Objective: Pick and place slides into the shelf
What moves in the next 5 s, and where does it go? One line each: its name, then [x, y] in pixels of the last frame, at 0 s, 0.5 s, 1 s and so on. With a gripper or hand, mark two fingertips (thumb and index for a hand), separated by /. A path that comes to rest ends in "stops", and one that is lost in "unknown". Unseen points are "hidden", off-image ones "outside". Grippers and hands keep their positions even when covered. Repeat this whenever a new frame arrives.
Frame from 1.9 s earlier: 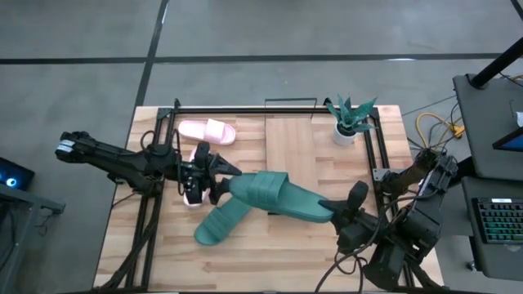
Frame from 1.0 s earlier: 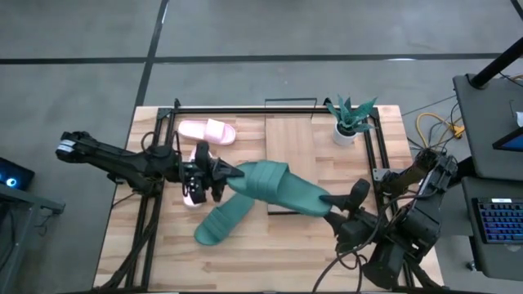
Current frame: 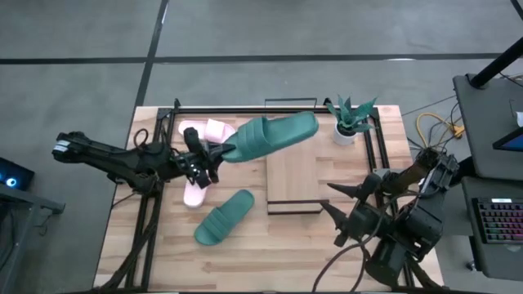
green slide sandal: [269, 137] [275, 146] [279, 127] [286, 121] [285, 122] [284, 123] [284, 127] stops
hand on the left: outside outside outside [213, 278]/[227, 287] [216, 275]/[234, 287] [218, 273]/[239, 287] [210, 279]/[234, 287] [203, 283]/[228, 288] outside outside outside
robot's left gripper: [235, 146]/[235, 147] [245, 150]/[245, 151] [253, 129]/[253, 130] [264, 120]/[263, 121] [265, 120]/[264, 121] [264, 120]/[262, 125] [261, 122]/[257, 134] [253, 123]/[250, 135] [254, 124]/[252, 137] [255, 148]/[255, 148] [259, 154]/[259, 154]

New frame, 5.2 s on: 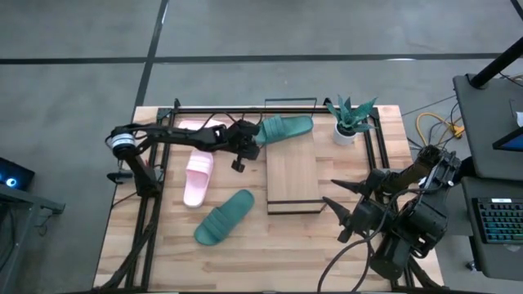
robot's left gripper: [259, 149]/[259, 149] [259, 143]/[259, 143] [259, 138]/[259, 138] [257, 135]/[257, 135] [253, 141]/[253, 142] [243, 146]/[242, 156] [233, 175]/[232, 185] [225, 199]/[223, 209] [222, 212]/[218, 221] [220, 217]/[217, 224] [217, 220]/[217, 220]

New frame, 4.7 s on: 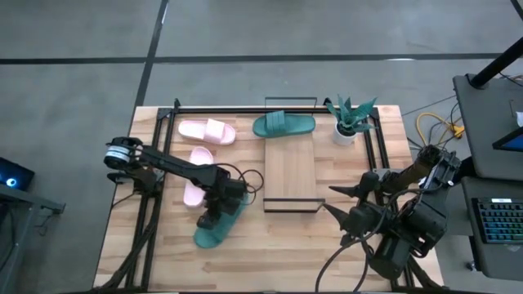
green slide sandal: [221, 218] [223, 208] [234, 197] [242, 210] [248, 219] [248, 222] [248, 222] [248, 222] [250, 220] [256, 203] [262, 186]
robot's left gripper: [217, 221]/[216, 223] [218, 218]/[218, 218] [227, 209]/[227, 209] [231, 224]/[231, 224] [236, 231]/[236, 231] [235, 235]/[235, 235] [236, 235]/[236, 235] [235, 235]/[235, 235] [237, 234]/[235, 236] [244, 213]/[232, 225] [227, 162]/[224, 180]
robot's right gripper: [324, 203]/[328, 188] [324, 203]/[328, 188] [323, 204]/[326, 191] [303, 216]/[299, 210] [287, 221]/[280, 216] [276, 217]/[268, 214] [268, 211]/[259, 210] [264, 204]/[258, 202] [265, 203]/[263, 202] [275, 192]/[273, 191] [288, 180]/[287, 178]

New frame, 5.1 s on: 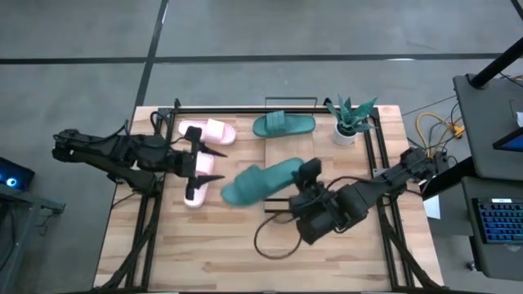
green slide sandal: [263, 182] [274, 169] [285, 156] [286, 154] [284, 155] [271, 150] [276, 176] [285, 187] [293, 193] [296, 192] [296, 183]
robot's left gripper: [227, 156]/[225, 175] [229, 149]/[230, 166] [245, 153]/[246, 165] [253, 146]/[255, 158] [256, 159]/[256, 160] [243, 159]/[244, 160] [248, 175]/[247, 176] [253, 183]/[253, 184] [263, 187]/[263, 188] [265, 188]/[265, 188] [253, 181]/[250, 192]
robot's right gripper: [292, 175]/[291, 173] [309, 154]/[309, 152] [317, 153]/[318, 151] [311, 159]/[311, 156] [311, 158]/[311, 155] [308, 167]/[310, 155] [295, 185]/[293, 174] [290, 186]/[286, 176] [289, 191]/[285, 181] [290, 188]/[289, 187] [289, 174]/[289, 173]

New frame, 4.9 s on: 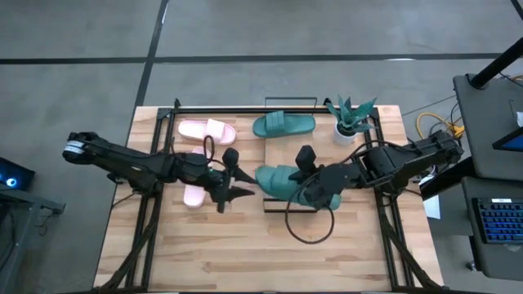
green slide sandal: [297, 188] [295, 163] [288, 157] [286, 154] [288, 154] [287, 156] [286, 157] stops
robot's left gripper: [258, 182]/[255, 191] [234, 178]/[230, 193] [229, 179]/[224, 194] stops
robot's right gripper: [290, 178]/[290, 178] [286, 156]/[286, 156] [279, 152]/[279, 152] [274, 151]/[274, 151] [278, 149]/[278, 149] [281, 150]/[277, 146] [288, 144]/[283, 137] [290, 159]/[290, 156] [294, 161]/[293, 159] [288, 154]/[285, 146] [287, 150]/[285, 143]

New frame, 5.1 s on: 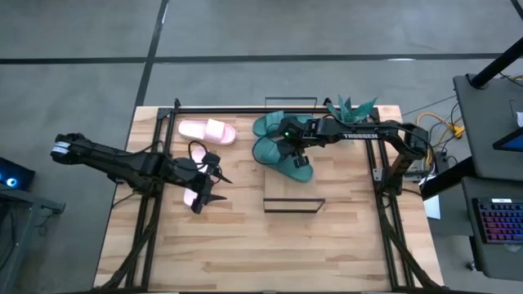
green slide sandal: [282, 159] [286, 155] [286, 148] stops
robot's left gripper: [232, 183]/[227, 197] [233, 184]/[228, 198] [231, 184]/[226, 198] [231, 184]/[226, 198] [231, 184]/[226, 198] [231, 184]/[226, 198] [232, 184]/[227, 197] [236, 182]/[231, 196] [236, 170]/[234, 185] [212, 163]/[215, 175] [202, 167]/[205, 179]
robot's right gripper: [286, 148]/[284, 143] [286, 142]/[286, 142] [282, 136]/[282, 136] [282, 133]/[282, 133] [283, 135]/[283, 135] [284, 137]/[282, 132] [296, 128]/[295, 119] [296, 145]/[296, 137] [303, 169]/[303, 160] [300, 178]/[300, 169] [300, 177]/[300, 169]

